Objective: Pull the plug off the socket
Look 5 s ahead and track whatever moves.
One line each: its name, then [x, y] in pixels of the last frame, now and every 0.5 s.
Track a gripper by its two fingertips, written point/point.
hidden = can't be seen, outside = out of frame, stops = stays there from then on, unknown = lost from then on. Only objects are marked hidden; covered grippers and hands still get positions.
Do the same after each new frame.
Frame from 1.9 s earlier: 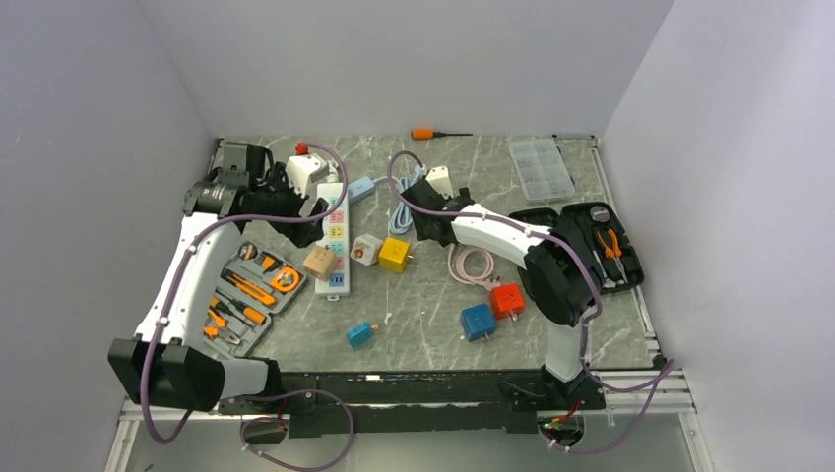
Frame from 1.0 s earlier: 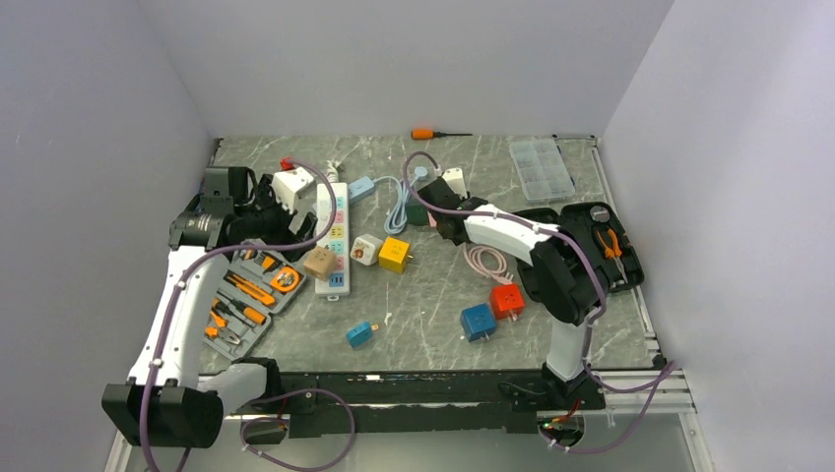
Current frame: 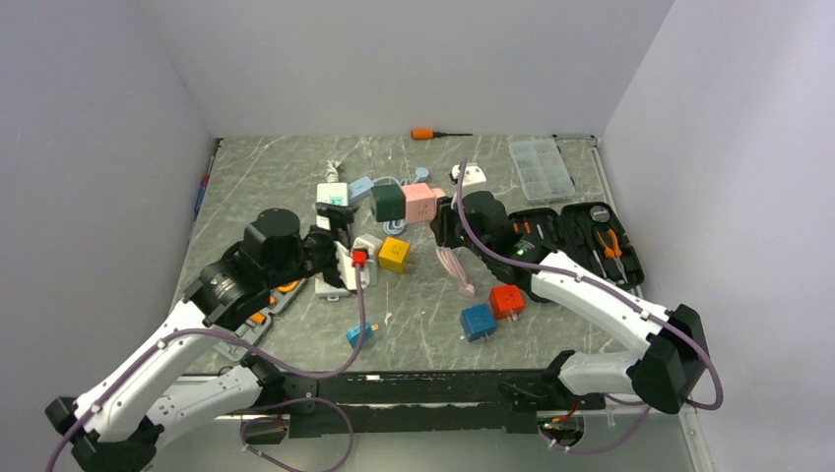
dark green cube adapter: [388, 202] [370, 211] [355, 218] [349, 220] [352, 219] [342, 219] [331, 219] hidden hidden hidden hidden
pink cube adapter: [419, 202] [404, 207] [390, 211] [381, 213] [383, 214] [373, 214] [363, 214] hidden hidden hidden hidden
pink socket with cord: [450, 239] [437, 246] [427, 253] [424, 256] [424, 259] [448, 249] [476, 239] [481, 242] stops
robot's left gripper: [359, 208]/[365, 253] [400, 214]/[397, 253] [395, 198]/[396, 233] [398, 211]/[395, 233] [399, 211]/[396, 233] [385, 210]/[382, 231] [381, 221]/[375, 243] [408, 288]/[396, 312] [425, 324]/[415, 349] [446, 322]/[439, 348] [446, 308]/[436, 347]
robot's right gripper: [432, 223]/[444, 220] [418, 232]/[430, 228] [408, 237]/[420, 232] [403, 241]/[416, 236] [405, 242]/[418, 237] [438, 225]/[451, 224] [471, 219]/[483, 219] [472, 223]/[483, 224] [458, 218]/[489, 224] [463, 218]/[498, 226] [465, 218]/[500, 225]

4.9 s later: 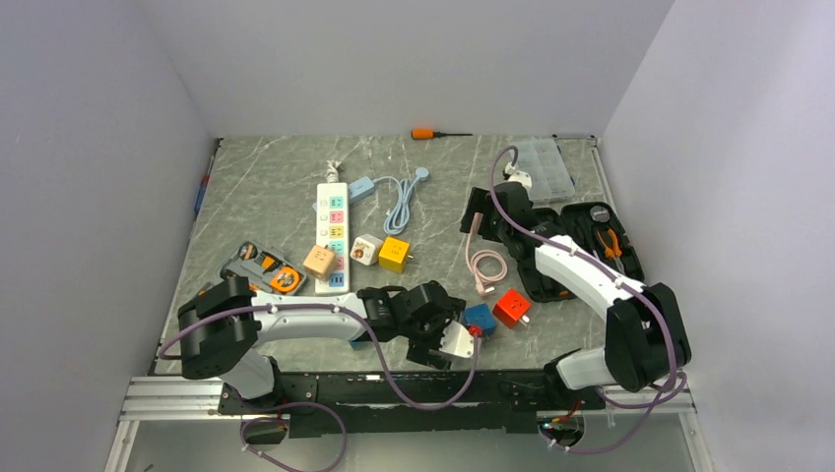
dark green cube adapter: hidden [410, 313] [410, 313] [410, 313] [410, 313] [404, 303] [383, 295] [358, 297] stops
pink cube adapter: hidden [432, 330] [432, 330] [432, 330] [432, 330] hidden [405, 309] [384, 309] [380, 305] [381, 303] [386, 301]
robot's left gripper: [447, 314]/[437, 353] [403, 226]/[403, 271] [333, 237]/[341, 278] [311, 239]/[328, 277] [314, 239]/[332, 275] [334, 264]/[342, 301] [358, 278]/[351, 320] [369, 274]/[359, 316] [369, 276]/[359, 315] [369, 281]/[362, 310] [371, 280]/[362, 308]
robot's right gripper: [464, 220]/[499, 228] [447, 229]/[482, 224] [405, 332]/[433, 305] [412, 338]/[441, 311] [418, 348]/[440, 325] [419, 334]/[434, 313] [401, 326]/[411, 300] [383, 324]/[390, 295] stops

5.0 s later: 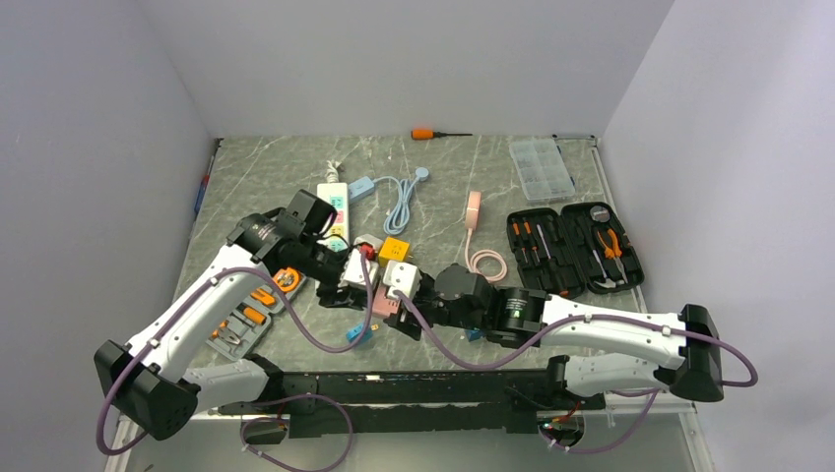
dark green cube adapter: [359, 295] hidden hidden hidden hidden hidden [414, 300] stops
pink cube adapter: [386, 301] [414, 286] hidden hidden hidden hidden hidden [446, 239] stops
robot's left gripper: [371, 279]/[363, 306] [333, 256]/[330, 282] [364, 272]/[364, 296] [390, 286]/[391, 307] [401, 291]/[403, 310] [418, 286]/[420, 306] [412, 288]/[415, 319] [347, 194]/[366, 226] [250, 210]/[284, 221] [246, 248]/[276, 244] [245, 247]/[278, 242]
robot's right gripper: [385, 320]/[394, 290] [421, 326]/[432, 298] [434, 280]/[455, 265] [443, 269]/[466, 263] [439, 246]/[461, 243] [436, 237]/[458, 234] [431, 245]/[459, 241] [431, 240]/[466, 234] [487, 203]/[525, 210] [547, 220]/[580, 242] [557, 234]/[589, 254]

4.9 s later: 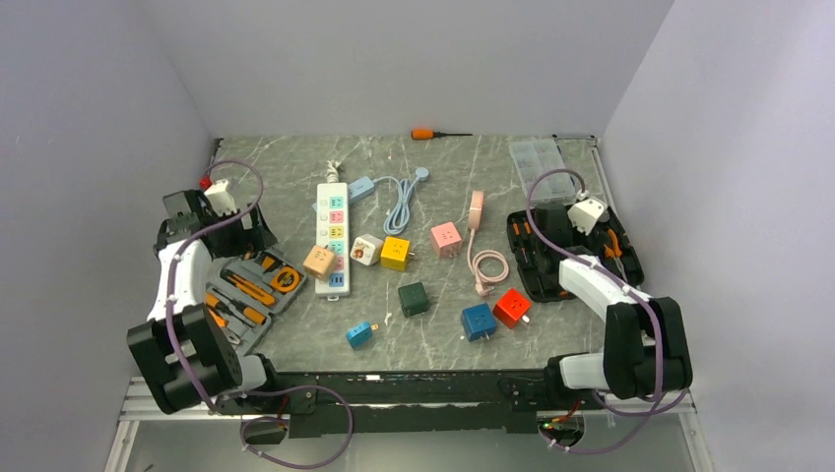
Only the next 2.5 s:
robot's left gripper: [244, 246]/[276, 240] [259, 251]/[293, 252] [259, 237]/[295, 244] [260, 232]/[297, 239] [263, 220]/[299, 226] [264, 226]/[300, 232]
robot's right gripper: [556, 232]/[588, 253] [562, 233]/[594, 254] [545, 228]/[581, 243] [534, 228]/[572, 238] [543, 230]/[580, 239] [542, 225]/[578, 235]

